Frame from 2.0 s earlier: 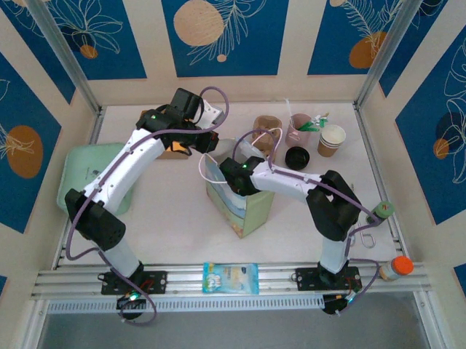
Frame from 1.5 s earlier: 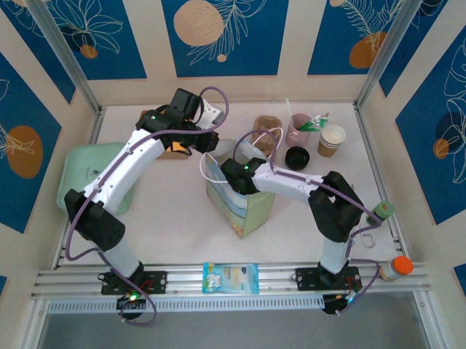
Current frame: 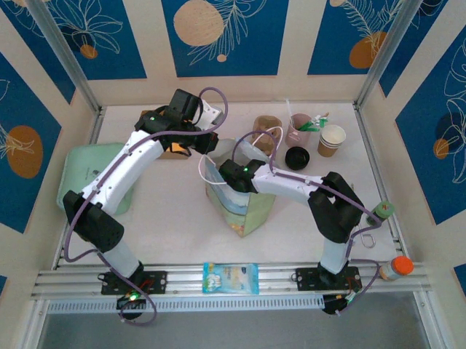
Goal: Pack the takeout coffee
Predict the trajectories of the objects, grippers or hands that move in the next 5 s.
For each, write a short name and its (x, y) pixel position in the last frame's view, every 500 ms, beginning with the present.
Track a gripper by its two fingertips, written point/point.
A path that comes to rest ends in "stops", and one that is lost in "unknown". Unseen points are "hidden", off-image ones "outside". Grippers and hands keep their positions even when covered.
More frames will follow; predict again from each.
robot's left gripper: (215, 144)/(216, 144) (215, 144)/(215, 144) (215, 144)/(215, 144) (214, 145)/(214, 145) (212, 145)/(213, 146) (211, 143)/(214, 145) (204, 137)/(217, 143) (202, 134)/(217, 142) (196, 129)/(211, 134) (192, 138)/(207, 144) (183, 141)/(199, 147)
robot's right gripper: (236, 215)/(261, 208) (236, 215)/(261, 209) (235, 216)/(261, 209) (234, 214)/(259, 207) (229, 212)/(254, 204) (227, 208)/(254, 200) (226, 202)/(253, 192) (225, 194)/(253, 183) (219, 185)/(248, 172) (242, 164)/(273, 154) (260, 154)/(292, 148)

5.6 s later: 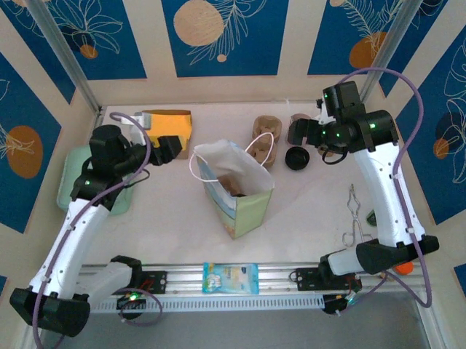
wooden stirrer: hidden (311, 126) (311, 126) (311, 126) (311, 126) (311, 126) (311, 123) (311, 114) (318, 101) (314, 90) (279, 101)
robot's left gripper: (167, 138)/(182, 138) (164, 148)/(178, 144) (167, 154)/(180, 150) stops
robot's right gripper: (295, 137)/(325, 142) (318, 124)/(335, 132) (331, 105)/(340, 110) (329, 107)/(338, 112) (326, 111)/(334, 115) (325, 114)/(331, 117) (327, 112)/(328, 113) (326, 107)/(327, 108) (329, 96)/(330, 96) (329, 87)/(330, 87) (299, 99)/(301, 99)

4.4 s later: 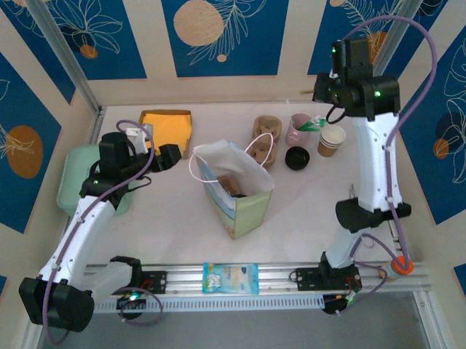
wooden stirrer: (321, 90) (286, 92) (251, 136) (232, 161) (225, 168) (221, 173) (235, 186) (243, 194) stops
robot's left gripper: (167, 153)/(180, 149) (167, 153)/(180, 150) (166, 152)/(180, 148) (166, 152)/(180, 148) (167, 156)/(181, 153) (167, 157)/(181, 154) (167, 156)/(181, 153) (168, 157)/(181, 153) (168, 157)/(181, 153) (169, 156)/(182, 152) (176, 160)/(186, 155)
robot's right gripper: (330, 87)/(331, 88) (310, 93)/(312, 93) (265, 132)/(267, 131) (249, 149)/(251, 148) (232, 155)/(232, 155) (224, 158)/(224, 157) (221, 160)/(224, 157) (213, 157)/(226, 145) (224, 139)/(243, 127) (238, 136)/(257, 127) (257, 143)/(274, 138)

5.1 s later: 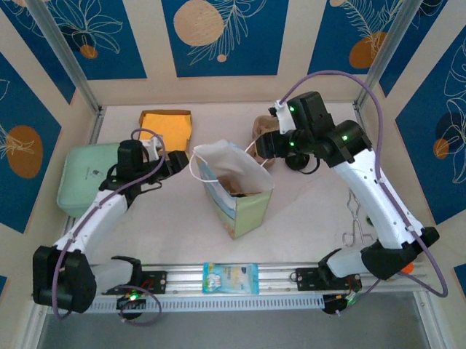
robot's left gripper: (179, 164)/(189, 158) (192, 168)/(202, 162) (199, 168)/(210, 162) (203, 161)/(214, 157) (190, 138)/(202, 134) (180, 128)/(195, 126) (182, 124)/(194, 124) (185, 130)/(194, 131) (186, 132)/(193, 133) (187, 133)/(191, 133) (189, 131)/(189, 131)
robot's right gripper: (261, 146)/(277, 141) (282, 157)/(292, 156) (266, 169)/(271, 168) (259, 173)/(264, 172) (268, 164)/(286, 162) (297, 146)/(315, 151) (306, 151)/(321, 159) (304, 154)/(317, 162) stops

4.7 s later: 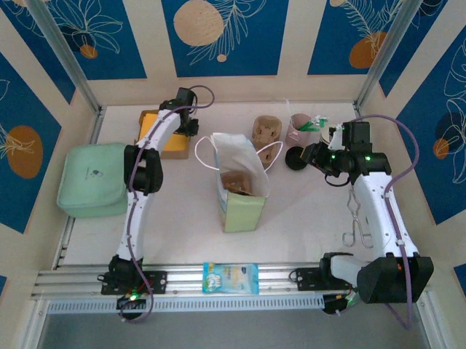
yellow napkin: (165, 132) (165, 132) (165, 132) (166, 132) (168, 131) (171, 130) (170, 131) (168, 132) (167, 132) (170, 128) (172, 124)
robot's left gripper: (188, 132)/(190, 133) (189, 131)/(189, 131) (186, 126)/(186, 126) (187, 119)/(187, 119) (183, 120)/(184, 120) (179, 122)/(186, 123) (183, 131)/(197, 134) (185, 131)/(196, 134) (190, 131)/(190, 131) (178, 117)/(178, 117) (182, 113)/(182, 113)

